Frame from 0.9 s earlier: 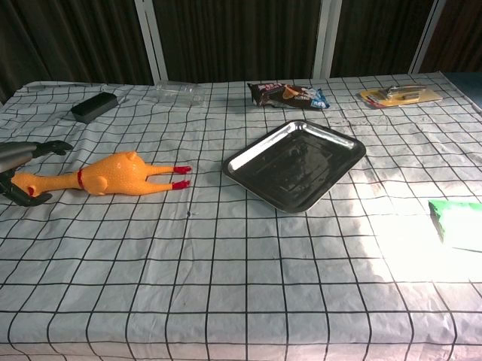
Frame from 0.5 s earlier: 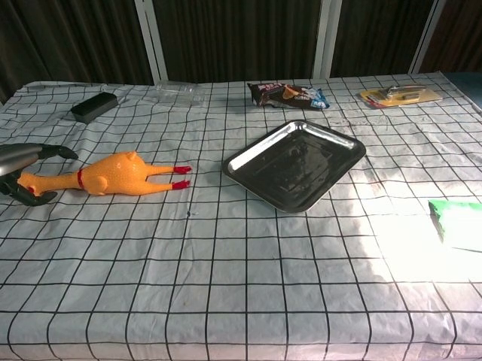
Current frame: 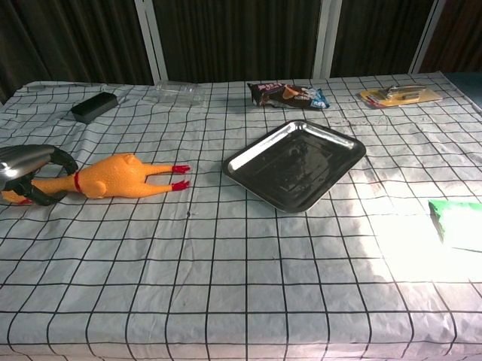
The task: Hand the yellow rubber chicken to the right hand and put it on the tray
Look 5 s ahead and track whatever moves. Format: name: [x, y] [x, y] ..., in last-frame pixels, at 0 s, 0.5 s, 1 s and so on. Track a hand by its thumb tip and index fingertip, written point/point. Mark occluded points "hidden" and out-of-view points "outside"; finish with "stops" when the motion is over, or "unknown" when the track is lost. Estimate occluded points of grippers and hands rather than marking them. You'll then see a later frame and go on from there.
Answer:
yellow rubber chicken: [103, 180] [120, 177] [131, 147] [149, 146] [151, 145] [155, 146] [157, 148] [158, 150] [157, 148] [156, 155] [157, 156]
left robot hand: [65, 193]/[75, 172] [73, 178]/[79, 164] [78, 157]/[84, 140] [95, 157]/[100, 139] [96, 157]/[101, 139] [99, 159]/[105, 140] [100, 161]/[105, 142] [100, 163]/[106, 144] stops
right robot hand: outside outside outside [321, 123]/[294, 53] [184, 170]/[169, 105] [173, 162]/[166, 110] [176, 163]/[165, 101] [180, 169]/[166, 108] [177, 164]/[168, 116] [176, 172]/[168, 127] [175, 177]/[165, 129]

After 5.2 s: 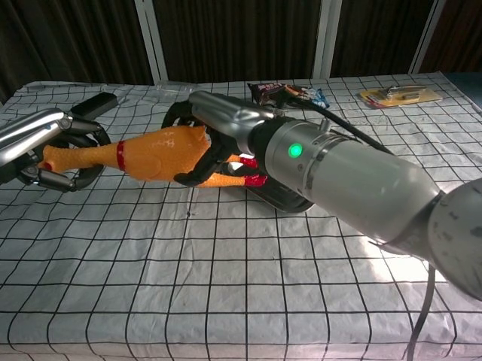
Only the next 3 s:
yellow rubber chicken: [157, 156] [157, 148] [210, 122] [306, 125] [322, 146] [319, 149] [319, 149]
metal tray: [294, 165] [294, 165] [294, 165] [294, 165] [289, 167] [286, 170] [286, 170]
left robot hand: [102, 165]/[108, 147] [91, 159]/[114, 133] [75, 172]/[95, 81] [34, 182]/[47, 101] [29, 189]/[40, 113] [26, 186]/[36, 109] outside
right robot hand: [175, 178]/[163, 129] [172, 162]/[169, 118] [229, 135]/[224, 92] [319, 136]/[314, 101] [337, 160]/[332, 124] [360, 156]/[346, 99] [440, 115]/[423, 36]

